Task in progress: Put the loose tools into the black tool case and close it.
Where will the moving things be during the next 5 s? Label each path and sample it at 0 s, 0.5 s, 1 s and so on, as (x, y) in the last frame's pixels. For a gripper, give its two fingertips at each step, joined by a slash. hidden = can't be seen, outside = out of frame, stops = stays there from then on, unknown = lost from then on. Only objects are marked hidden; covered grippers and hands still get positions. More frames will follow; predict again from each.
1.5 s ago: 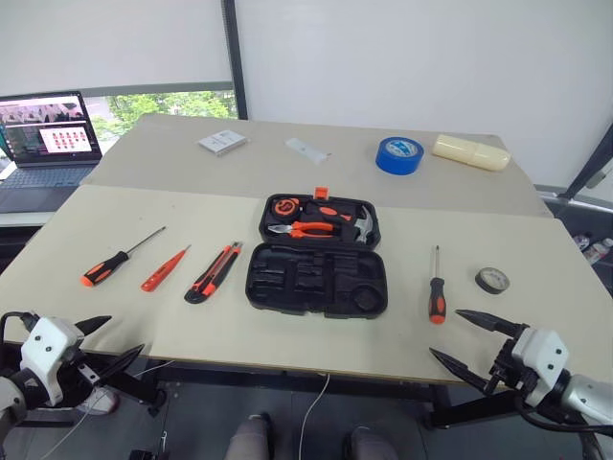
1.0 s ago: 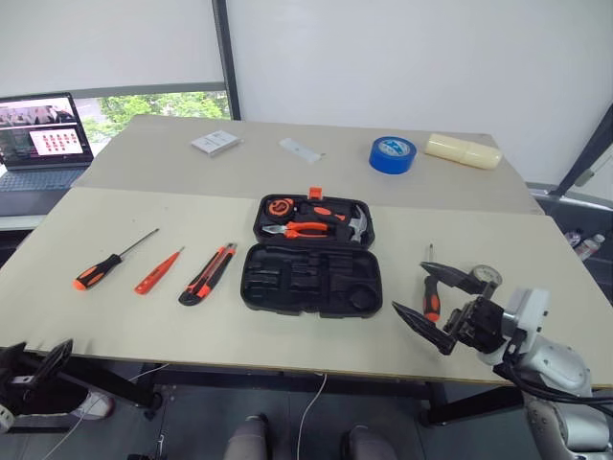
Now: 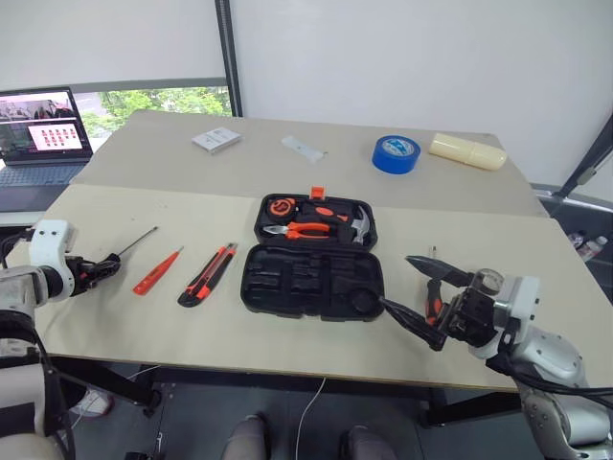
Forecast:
black and orange screwdriver: (115, 261) (204, 253) (292, 246) (303, 253) (305, 254) (306, 256) (294, 256) stops
black and orange screwdriver: (439, 291) (439, 291) (439, 291) (439, 291) (439, 291) (439, 291) (439, 291) (439, 291) (439, 291) (400, 268) (344, 241)
left gripper: (115, 259)/(121, 265) (199, 250)/(202, 258) (284, 241)/(284, 251) (295, 250)/(295, 259) (305, 250)/(305, 257) (313, 251)/(313, 256) (290, 228)/(295, 251) (263, 268)/(265, 313) (275, 275)/(278, 327) (261, 264)/(271, 310) (237, 252)/(260, 287)
right gripper: (405, 257)/(379, 298) (419, 257)/(396, 299) (433, 257)/(413, 299) (442, 269)/(420, 308) (448, 265)/(424, 303) (449, 263)/(422, 298) (498, 292)/(458, 308) (485, 303)/(446, 309) (446, 301)/(418, 304) (414, 273)/(401, 282) (362, 239)/(356, 254)

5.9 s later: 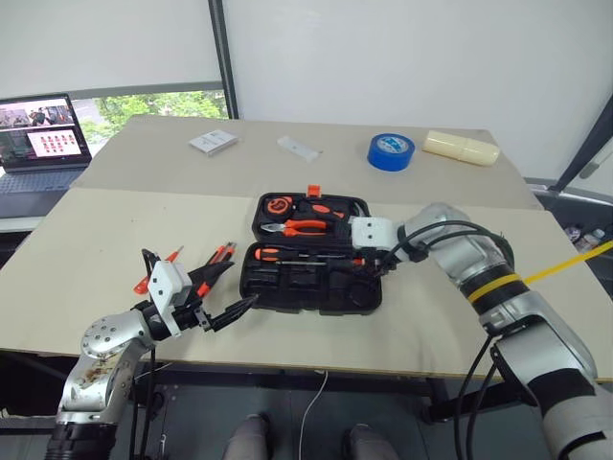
orange voltage tester pen: (159, 271) (159, 271) (159, 271) (159, 271) (156, 271) (152, 270) (169, 267) (254, 264) (278, 267) (280, 271) (281, 272)
left gripper: (235, 263)/(259, 295) (232, 263)/(256, 295) (225, 265)/(250, 297) (126, 289)/(163, 308) (89, 300)/(124, 310) (126, 280)/(145, 287) (167, 264)/(176, 270) (252, 260)/(257, 271) (274, 264)/(277, 275) (292, 256)/(282, 268) (288, 258)/(286, 263)
right gripper: (345, 256)/(345, 269) (323, 252)/(322, 260) (314, 258)/(314, 262) (360, 234)/(341, 259) (384, 239)/(370, 278) (382, 236)/(369, 283) (388, 239)/(375, 288) (403, 236)/(391, 285) (404, 242)/(392, 290) (405, 246)/(393, 294) (406, 249)/(394, 295)

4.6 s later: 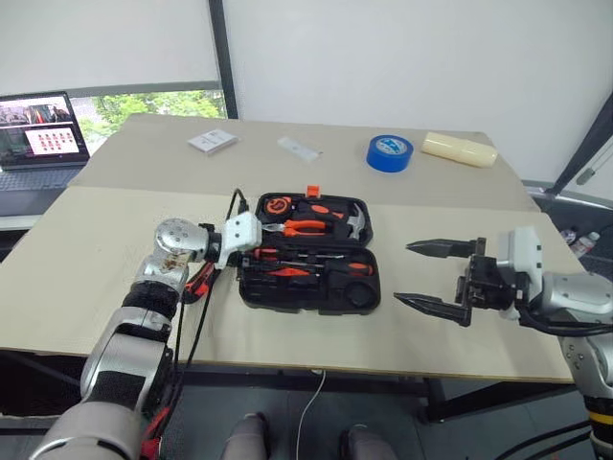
left gripper: (296, 254)/(283, 265) (286, 259)/(286, 263) (284, 265)/(284, 269) (264, 263)/(265, 268) (247, 257)/(249, 262) (231, 250)/(234, 256) (257, 261)/(258, 266) (272, 268)/(272, 272) (93, 309)/(130, 325) (105, 276)/(145, 286) (190, 262)/(218, 275)
right gripper: (405, 246)/(394, 294) (406, 249)/(394, 295) (406, 249)/(392, 294) (404, 251)/(390, 295) (403, 252)/(388, 297) (401, 253)/(386, 298) (400, 252)/(384, 297) (400, 252)/(383, 295) (407, 254)/(388, 298) (400, 248)/(384, 294) (388, 242)/(373, 289)

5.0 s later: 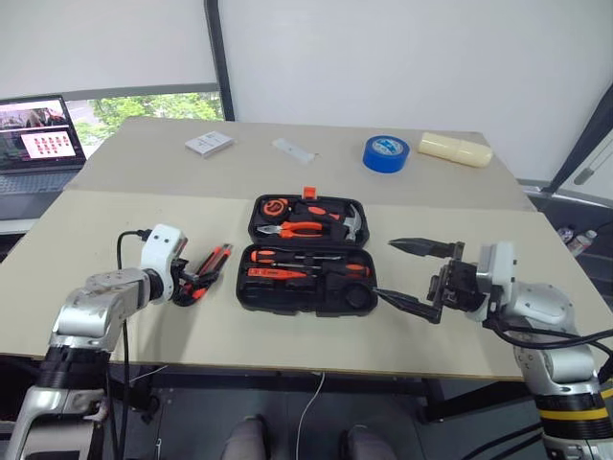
orange and black utility knife: (204, 275) (235, 275) (275, 278) (292, 289) (294, 294) stops
black electrical tape roll: hidden hidden (480, 274) (480, 274) (480, 274) (480, 274) (480, 274) (480, 274) (480, 274) (480, 274) (438, 280)
left gripper: (190, 262)/(218, 275) (227, 265)/(241, 279) (266, 270)/(269, 286) (286, 280)/(290, 300) (306, 259)/(306, 298) (301, 287)/(301, 290) (301, 285)/(301, 288) (286, 281)/(291, 296) (268, 273)/(280, 300) (262, 265)/(279, 303) (257, 268)/(274, 306)
right gripper: (388, 242)/(373, 289) (395, 251)/(378, 296) (404, 255)/(386, 300) (413, 260)/(393, 306) (414, 260)/(393, 305) (416, 262)/(395, 304) (415, 269)/(394, 310) (440, 265)/(415, 300) (473, 260)/(443, 288) (488, 251)/(460, 272) (442, 265)/(422, 282)

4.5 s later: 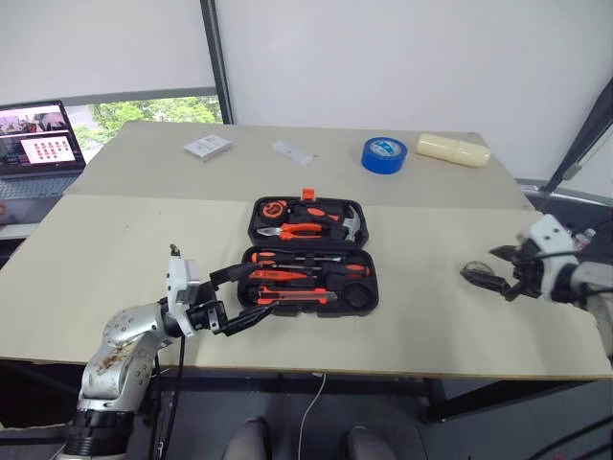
black and orange screwdriver: (294, 256) (294, 256) (294, 256) (294, 256) (294, 256) (294, 256) (293, 269) (291, 277) (292, 276) (293, 274) (294, 271)
black and orange screwdriver: (329, 268) (329, 268) (329, 268) (329, 268) (329, 268) (329, 268) (331, 282) (331, 290) (332, 289) (333, 285) (334, 281)
orange voltage tester pen: (279, 273) (279, 273) (279, 273) (279, 273) (279, 273) (279, 273) (279, 287) (279, 296) (280, 296) (282, 293) (284, 290)
orange and black utility knife: (292, 295) (292, 295) (292, 295) (292, 295) (292, 295) (292, 295) (291, 310) (289, 320) (291, 319) (294, 316) (297, 312)
black electrical tape roll: (480, 274) (438, 280) (396, 285) (360, 291) (359, 295) (359, 296) (361, 312) (363, 322) (364, 321) (367, 315) (369, 310)
black tool case: (311, 255) (311, 255) (311, 255) (311, 255) (311, 255) (311, 255) (310, 269) (310, 278) (310, 274) (312, 265) (313, 256)
left gripper: (262, 265)/(279, 303) (257, 268)/(274, 306) (253, 270)/(269, 310) (249, 272)/(265, 312) (231, 254)/(244, 292) (236, 245)/(239, 255) (248, 254)/(249, 259) (212, 259)/(229, 270) (205, 244)/(228, 255) (227, 234)/(240, 242) (248, 224)/(252, 228)
right gripper: (488, 251)/(460, 272) (442, 265)/(422, 282) (396, 279)/(384, 293) (358, 292)/(352, 302) (371, 274)/(368, 302) (375, 253)/(375, 263) (369, 261)/(369, 266) (398, 262)/(386, 273) (411, 245)/(392, 257) (393, 235)/(383, 244) (375, 226)/(373, 231)

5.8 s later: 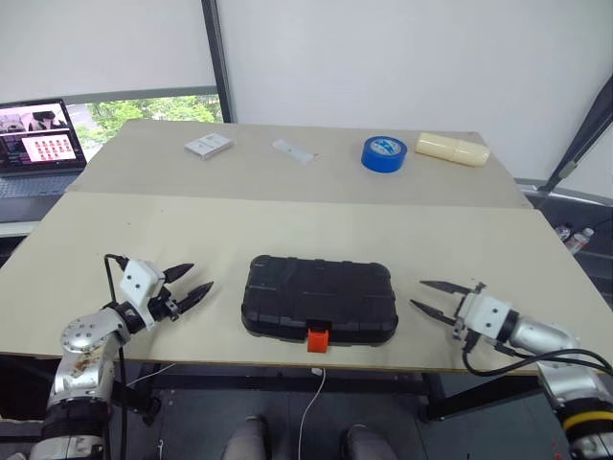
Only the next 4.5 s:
black tool case: (320, 300) (320, 298) (320, 283) (319, 275) (319, 276) (317, 277) (310, 277) stops
left gripper: (193, 264)/(214, 282) (238, 250)/(241, 256) (244, 274)/(245, 278) (250, 285)/(251, 289) (308, 277)/(308, 281) (329, 275)/(329, 279) (325, 271)/(325, 275) (323, 275)/(323, 278) stops
right gripper: (420, 282)/(410, 300) (385, 329)/(385, 333) (371, 302)/(371, 306) (375, 287)/(375, 290) (356, 301)/(356, 305) (344, 307)/(344, 310) (338, 301)/(338, 305) (350, 301)/(350, 305) (344, 303)/(344, 306) (331, 289)/(331, 293)

